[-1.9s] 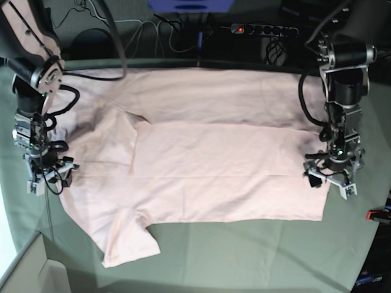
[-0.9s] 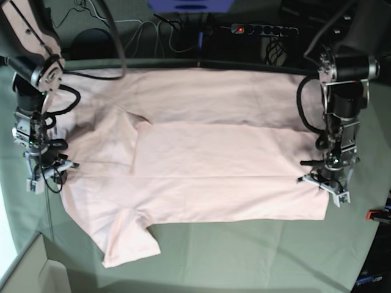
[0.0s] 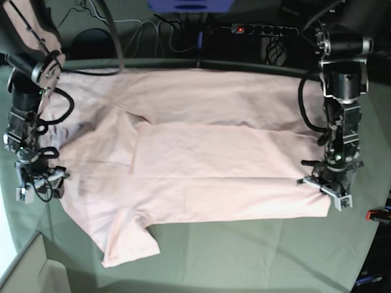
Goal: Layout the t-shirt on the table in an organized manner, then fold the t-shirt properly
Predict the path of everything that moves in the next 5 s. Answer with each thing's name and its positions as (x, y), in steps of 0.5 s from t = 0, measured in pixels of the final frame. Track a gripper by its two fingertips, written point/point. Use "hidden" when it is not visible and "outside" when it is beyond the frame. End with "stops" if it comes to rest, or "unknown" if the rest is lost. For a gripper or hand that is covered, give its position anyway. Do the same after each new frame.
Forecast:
pink t-shirt: (183, 151) (182, 151) (181, 150) (180, 150) (179, 145) (178, 138) (177, 130) stops
robot's left gripper: (325, 190)/(324, 191) (324, 190)/(323, 190) (324, 188)/(323, 188) (325, 188)/(323, 188) (329, 181)/(328, 182) (342, 166)/(341, 167) (340, 156)/(339, 156) (336, 144)/(327, 148) (364, 162)/(343, 175) (340, 156)/(319, 167) (329, 160)/(327, 161)
robot's right gripper: (60, 192)/(47, 188) (63, 183)/(49, 178) (68, 180)/(67, 180) (57, 181)/(56, 181) (53, 177)/(52, 177) (47, 154)/(46, 154) (50, 141)/(49, 140) (39, 141)/(25, 140) (56, 179)/(42, 179) (65, 177)/(50, 178) (65, 189)/(50, 190)

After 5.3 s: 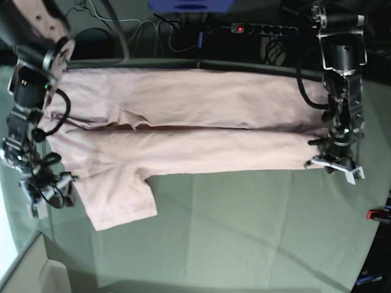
pink t-shirt: (177, 129) (177, 130) (178, 130) (182, 132) (184, 131) (183, 125) (179, 119) (178, 117) (186, 122) (191, 128) (191, 128)
robot's left gripper: (330, 168)/(329, 169) (330, 172)/(328, 173) (330, 172)/(329, 173) (336, 196)/(335, 196) (342, 210)/(340, 211) (343, 172)/(341, 173) (345, 139)/(343, 140) (341, 125)/(340, 125) (346, 185)/(345, 186) (339, 200)/(330, 206) (342, 203)/(331, 212)
robot's right gripper: (73, 201)/(59, 202) (79, 188)/(67, 187) (77, 174)/(70, 174) (64, 200)/(63, 200) (54, 202)/(53, 202) (53, 165)/(52, 165) (57, 134)/(56, 134) (59, 121)/(58, 121) (60, 132)/(59, 132) (73, 172)/(72, 172) (84, 165)/(83, 165)

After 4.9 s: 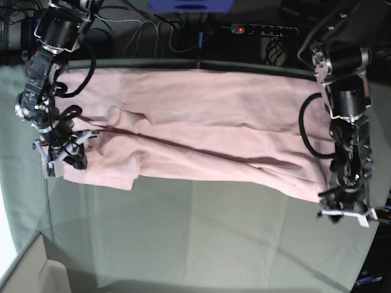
pink t-shirt: (191, 128) (191, 128) (191, 127) (190, 126) (190, 126) (190, 126) (190, 126) (190, 126) (197, 134) (191, 126) (185, 117)
robot's left gripper: (346, 213)/(334, 222) (332, 178)/(321, 187) (329, 167)/(328, 168) (342, 155)/(328, 163) (340, 187)/(327, 198) (335, 192)/(319, 198) (329, 182)/(318, 186) (327, 189)/(326, 190) (342, 216)/(341, 216) (351, 182)/(350, 183) (351, 140)/(350, 140)
robot's right gripper: (84, 165)/(83, 165) (84, 165)/(84, 165) (85, 165)/(84, 165) (83, 165)/(82, 165) (83, 165)/(82, 165) (83, 166)/(82, 166) (78, 169)/(77, 169) (78, 171)/(77, 172) (75, 181)/(74, 181) (63, 163)/(62, 163) (47, 136)/(46, 136)

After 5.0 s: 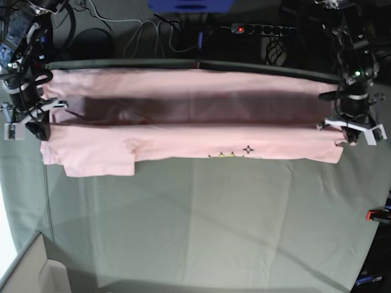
robot's left gripper: (351, 140)/(350, 140) (343, 131)/(342, 132) (336, 128)/(335, 129) (335, 126)/(334, 127) (335, 126)/(334, 126) (333, 128)/(332, 128) (331, 124)/(325, 127) (331, 123)/(325, 126) (337, 120)/(318, 131) stops
robot's right gripper: (47, 136)/(46, 136) (54, 121)/(53, 121) (57, 115)/(56, 115) (57, 104)/(56, 104) (60, 90)/(60, 90) (61, 92)/(57, 92) (47, 128)/(33, 127) (75, 142)/(59, 142) (67, 142)/(67, 142) (42, 134)/(41, 134) (70, 129)/(57, 129)

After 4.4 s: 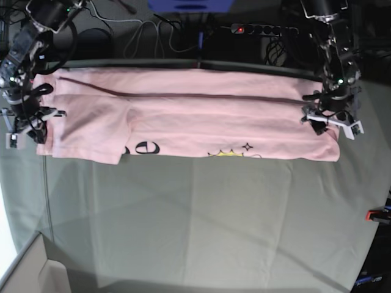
pink t-shirt: (186, 115) (186, 115) (186, 115) (186, 115) (186, 114) (186, 114) (186, 114) (187, 116) (188, 118) (159, 113) (144, 112)
robot's left gripper: (337, 120)/(318, 131) (338, 120)/(319, 131) (338, 119)/(319, 130) (339, 120)/(319, 130) (339, 120)/(320, 131) (346, 113)/(318, 127) (352, 109)/(324, 123) (329, 123)/(318, 125) (323, 156)/(319, 157) (203, 130)/(200, 129) (164, 133)/(160, 131)
robot's right gripper: (43, 139)/(42, 139) (67, 130)/(57, 131) (66, 134)/(54, 134) (54, 122)/(53, 122) (58, 108)/(57, 108) (64, 104)/(49, 103) stops

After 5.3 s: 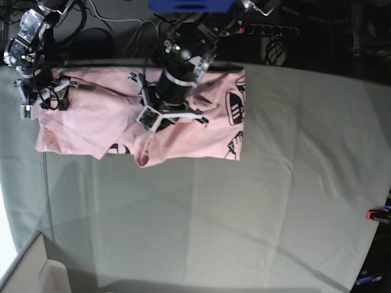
pink t-shirt: (141, 113) (141, 113) (141, 113) (141, 113) (141, 113) (141, 113) (141, 113) (141, 113) (141, 113) (142, 114) (156, 114)
robot's left gripper: (153, 128)/(150, 126) (164, 133)/(139, 118) (200, 143)/(200, 143) (164, 94)/(164, 94) (176, 115)/(176, 115) (248, 141)/(248, 141) (269, 145)/(268, 145) (269, 145)/(269, 145) (292, 152)/(292, 152) (305, 153)/(305, 153) (346, 152)/(346, 152)
robot's right gripper: (65, 106)/(50, 105) (65, 106)/(50, 105) (66, 106)/(50, 105) (65, 106)/(50, 105) (65, 109)/(50, 108) (47, 126)/(31, 122) (49, 128)/(30, 122) (56, 117)/(39, 113) (53, 117)/(50, 116) (56, 127)/(53, 127) (108, 133)/(106, 133)

